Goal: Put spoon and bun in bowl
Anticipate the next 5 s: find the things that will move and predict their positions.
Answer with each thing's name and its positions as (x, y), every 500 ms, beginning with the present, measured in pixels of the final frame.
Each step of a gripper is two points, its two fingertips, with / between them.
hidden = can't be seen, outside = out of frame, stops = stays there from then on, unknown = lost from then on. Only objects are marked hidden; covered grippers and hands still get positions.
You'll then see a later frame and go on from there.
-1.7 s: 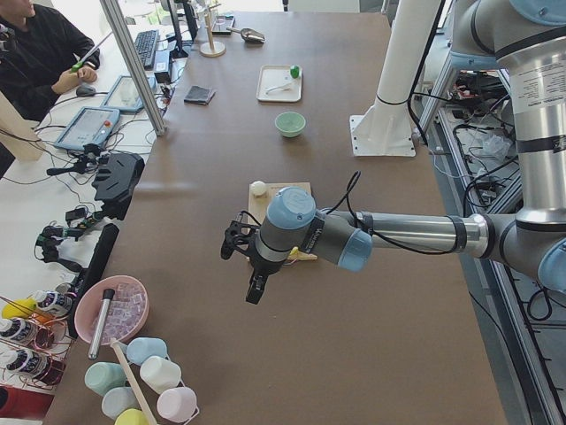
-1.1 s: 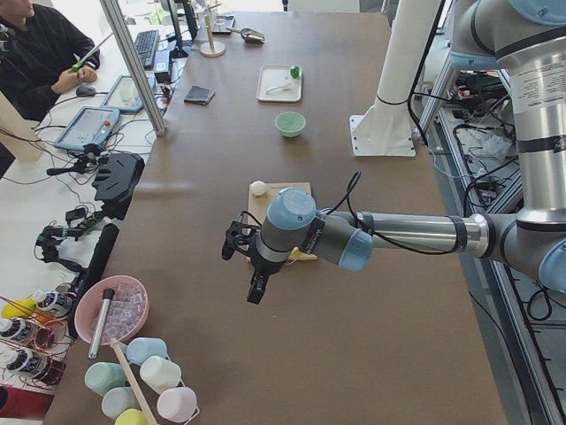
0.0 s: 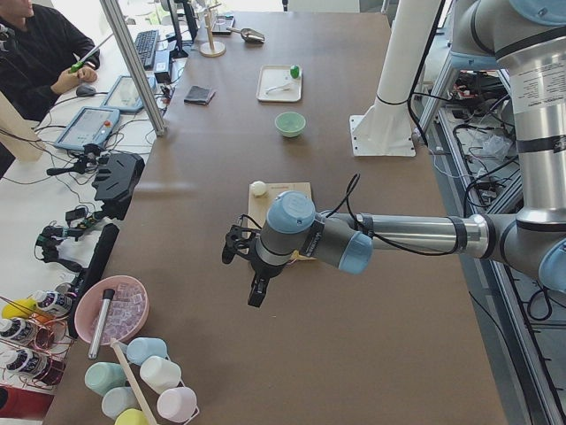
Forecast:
robot's left gripper: (252, 301)/(260, 270) (250, 298)/(259, 268) (244, 275)/(256, 246) (231, 246)/(245, 221) (228, 221)/(242, 199) (229, 210)/(242, 189) (229, 210)/(242, 190) (229, 208)/(242, 188) (229, 208)/(242, 188) stops
robot's right gripper: (287, 13)/(288, 6) (284, 12)/(285, 6) (273, 21)/(270, 14) (269, 31)/(265, 24) (271, 51)/(265, 45) (276, 75)/(270, 67) (277, 88)/(271, 79) (277, 91)/(273, 83) (279, 92)/(276, 87) (278, 92)/(277, 90) (272, 88)/(272, 87)

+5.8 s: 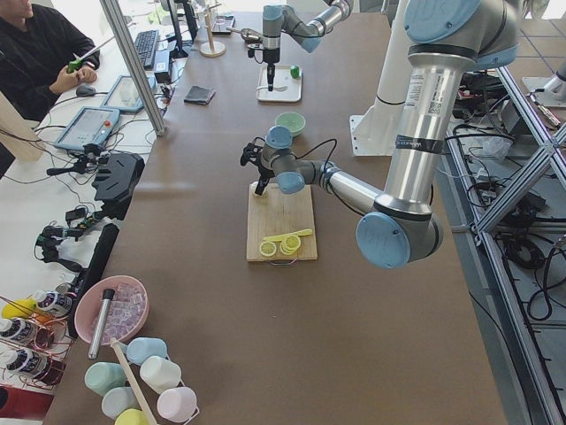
white bun: (258, 188) (258, 186) (256, 180) (249, 166) (250, 154) (257, 144) (263, 134) (271, 129) (282, 127) (292, 125) (295, 125)
white spoon: (273, 89) (276, 95) (280, 102) (285, 107) hidden hidden hidden hidden hidden (279, 121) (279, 121)
robot's left gripper: (258, 194)/(267, 176) (262, 193)/(269, 177) (262, 187)/(264, 184) (254, 175)/(255, 173) (252, 157)/(252, 155) (251, 148)/(251, 146) (258, 140)/(259, 138) (286, 124)/(286, 122) (300, 118)/(300, 116) (295, 119)/(297, 105) (278, 122)/(279, 103)
robot's right gripper: (270, 92)/(270, 90) (273, 99)/(273, 98) (277, 104)/(277, 103) (281, 108)/(281, 107) (286, 116)/(286, 114) (285, 120)/(285, 116) (278, 108)/(279, 101) (263, 84)/(265, 78) (260, 77)/(262, 71) (261, 76)/(262, 70) (263, 60)/(263, 55)

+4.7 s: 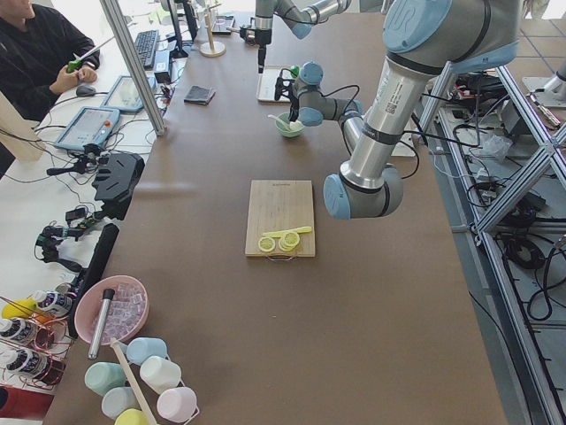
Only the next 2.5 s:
robot's left gripper: (290, 119)/(293, 101) (271, 130)/(273, 111) (237, 177)/(243, 157) (203, 240)/(218, 216) (213, 287)/(226, 258) (226, 285)/(233, 255)
robot's right gripper: (260, 73)/(262, 68) (266, 52)/(265, 47) (275, 32)/(272, 26) (280, 18)/(278, 12) (278, 16)/(276, 9) (282, 16)/(281, 7)

